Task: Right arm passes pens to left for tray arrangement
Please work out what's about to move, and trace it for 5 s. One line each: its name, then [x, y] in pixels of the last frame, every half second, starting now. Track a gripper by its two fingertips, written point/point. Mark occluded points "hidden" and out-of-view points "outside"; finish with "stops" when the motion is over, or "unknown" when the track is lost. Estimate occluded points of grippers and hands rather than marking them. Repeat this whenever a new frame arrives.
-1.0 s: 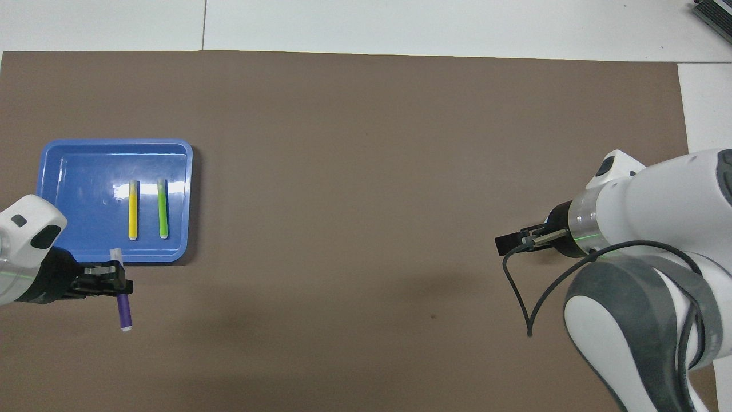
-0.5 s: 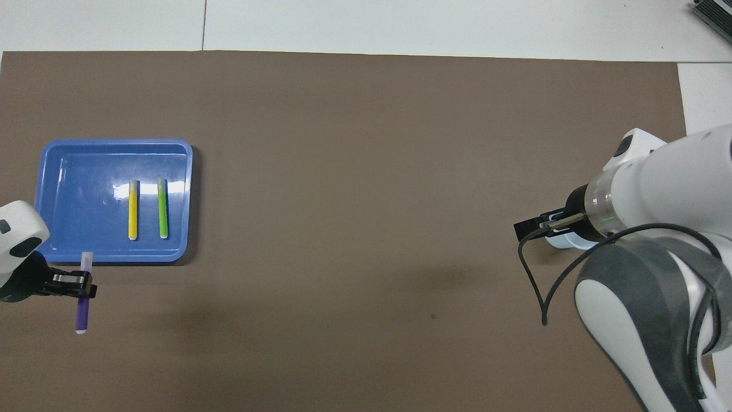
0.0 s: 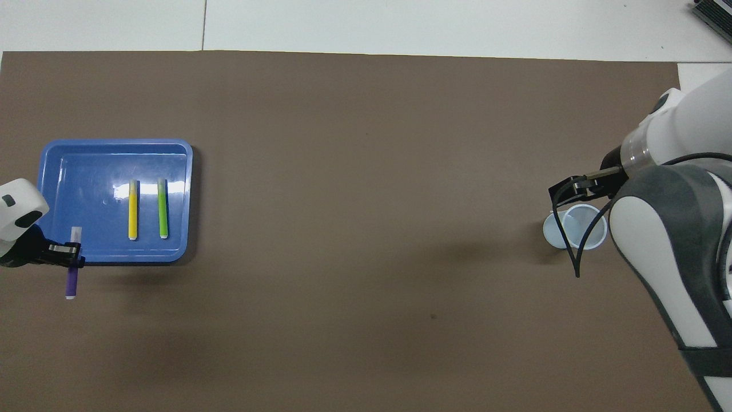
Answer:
purple pen: [73, 263] [87, 245] [91, 235] [94, 222] stops
robot's left gripper: [77, 262]/[68, 262] [89, 244]/[80, 244] [96, 233]/[88, 233] [97, 220]/[89, 220] [99, 216]/[89, 216] [111, 215]/[71, 215] [103, 203]/[61, 201] [89, 186]/[41, 182] [94, 169]/[38, 167] [45, 181]/outside [26, 206]/outside
robot's right gripper: [607, 193]/[556, 202] [617, 214]/[565, 223] [619, 210]/[567, 217] [619, 208]/[568, 215] [618, 207]/[567, 215] [619, 207]/[567, 215] [618, 207]/[567, 215] [619, 207]/[567, 214] [638, 214]/[583, 222] [664, 218]/[605, 225] [663, 193]/[604, 200]

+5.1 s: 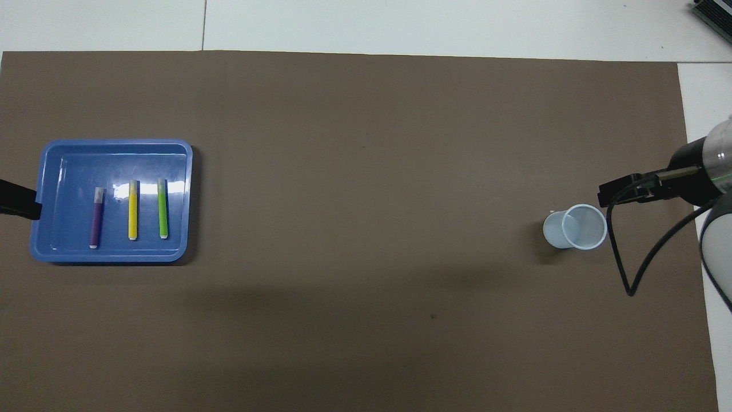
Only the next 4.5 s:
robot's left gripper: [31, 211]/outside [78, 225]/[13, 224] [83, 217]/[21, 216] [79, 198]/[16, 198] [65, 197]/outside [68, 198]/[2, 198] [64, 200]/outside [64, 200]/outside [68, 199]/[6, 202] [69, 199]/[6, 202]

